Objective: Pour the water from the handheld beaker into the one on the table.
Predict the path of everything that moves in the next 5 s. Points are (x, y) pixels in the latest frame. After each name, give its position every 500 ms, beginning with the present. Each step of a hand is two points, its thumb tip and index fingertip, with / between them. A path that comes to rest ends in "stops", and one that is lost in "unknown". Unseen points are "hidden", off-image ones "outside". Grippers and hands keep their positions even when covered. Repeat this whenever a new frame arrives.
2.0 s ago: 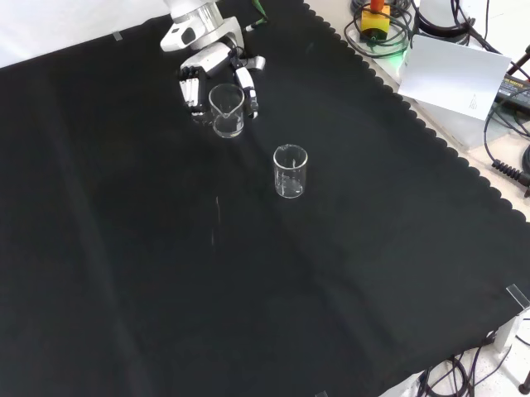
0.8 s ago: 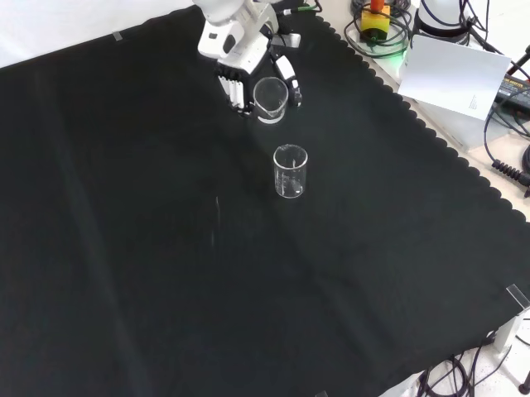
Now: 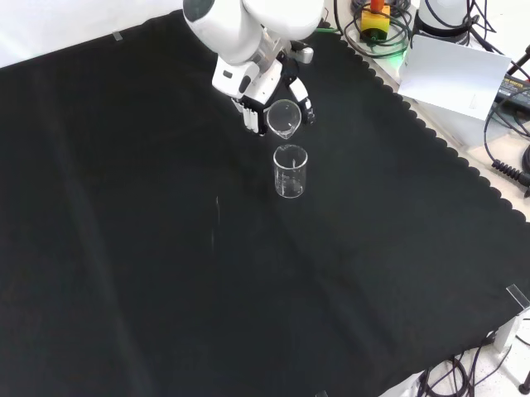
white five-fingered robot hand: (310, 122)/(263, 132) (311, 122)/(265, 136) (311, 118)/(264, 134) (311, 118)/(264, 134) (313, 120)/(266, 137) stops

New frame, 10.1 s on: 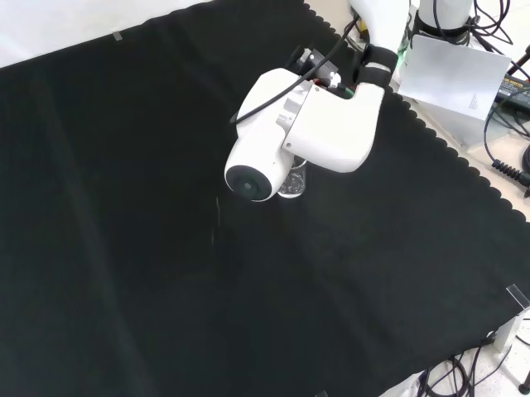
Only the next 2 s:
clear glass beaker: hidden hidden (296, 122) (291, 119) (288, 115)
white five-fingered robot hand: (324, 122)/(276, 138) (323, 121)/(274, 136) (320, 121)/(271, 135) (314, 118)/(266, 132) (313, 114)/(264, 129)

